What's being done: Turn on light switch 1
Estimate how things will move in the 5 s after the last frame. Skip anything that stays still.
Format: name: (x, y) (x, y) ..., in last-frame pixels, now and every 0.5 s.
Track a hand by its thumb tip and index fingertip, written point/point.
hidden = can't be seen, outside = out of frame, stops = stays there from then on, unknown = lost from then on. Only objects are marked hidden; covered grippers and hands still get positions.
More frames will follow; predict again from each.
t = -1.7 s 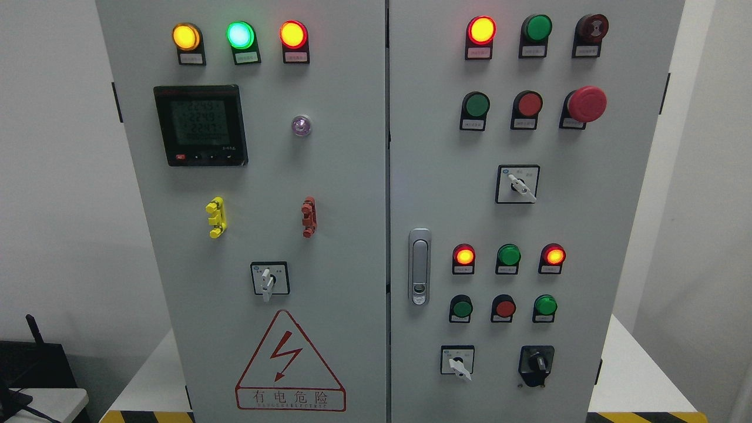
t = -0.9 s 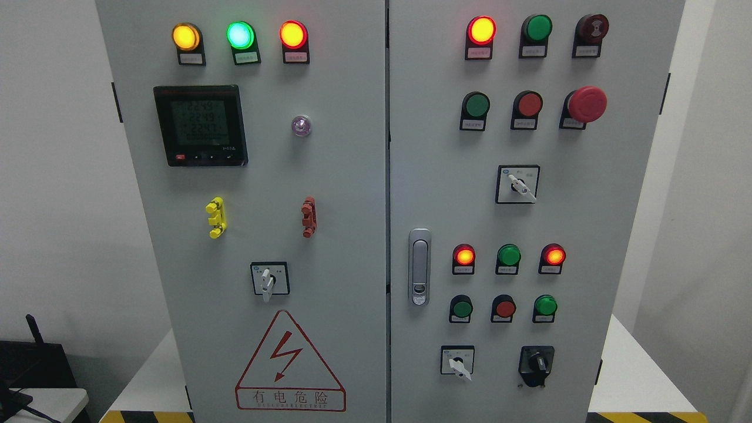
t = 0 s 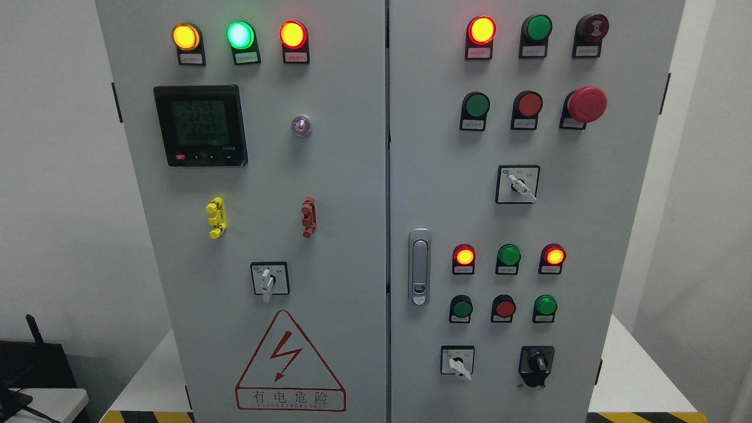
dark grey robot hand: outside outside outside outside outside outside outside outside outside (178, 412)/(186, 400) (215, 380)/(215, 374)

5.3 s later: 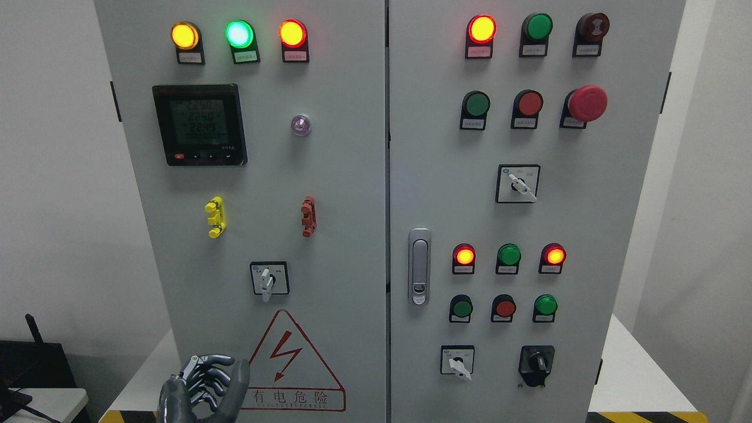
dark grey robot hand: (243, 362)/(233, 361) (257, 338)/(249, 344) (267, 327)/(253, 334) (268, 310)/(255, 317) (270, 303)/(256, 309) (272, 295)/(258, 300) (274, 286)/(260, 292) (273, 283)/(261, 289) (273, 279)/(262, 289) stops

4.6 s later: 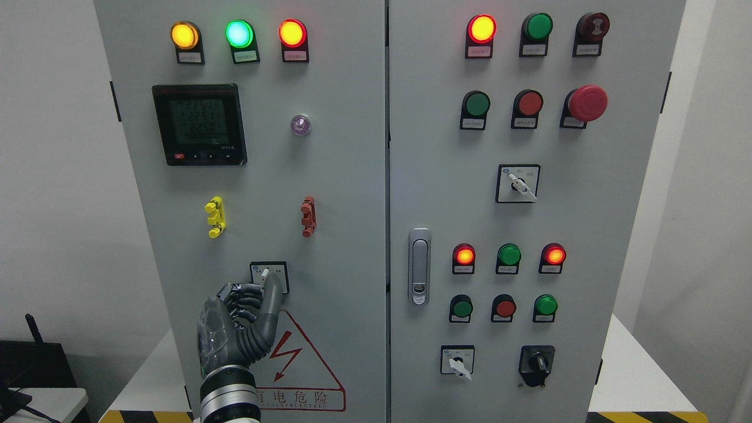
dark grey robot hand: (273, 276)/(262, 289) (273, 275)/(262, 289) (274, 274)/(262, 289) (275, 271)/(263, 289) (275, 271)/(263, 289) (272, 271)/(263, 289) (271, 271)/(264, 290) (270, 270)/(264, 290) (265, 270)/(263, 291) stops

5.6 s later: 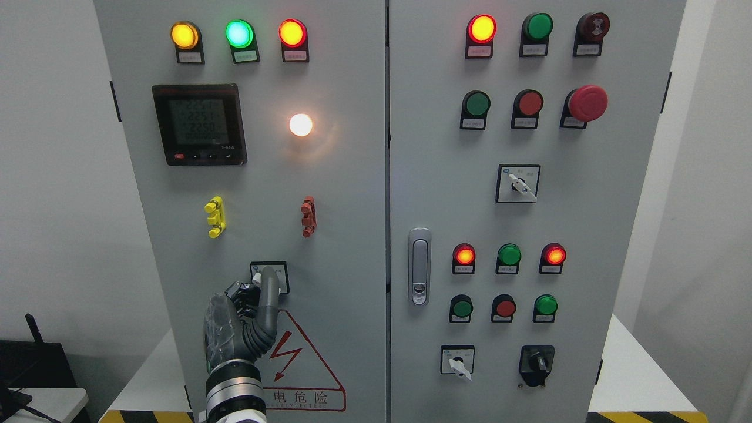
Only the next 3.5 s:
dark grey robot hand: (268, 269)/(260, 288) (267, 280)/(259, 296) (266, 300)/(258, 312) (262, 345)/(254, 348) outside outside outside outside

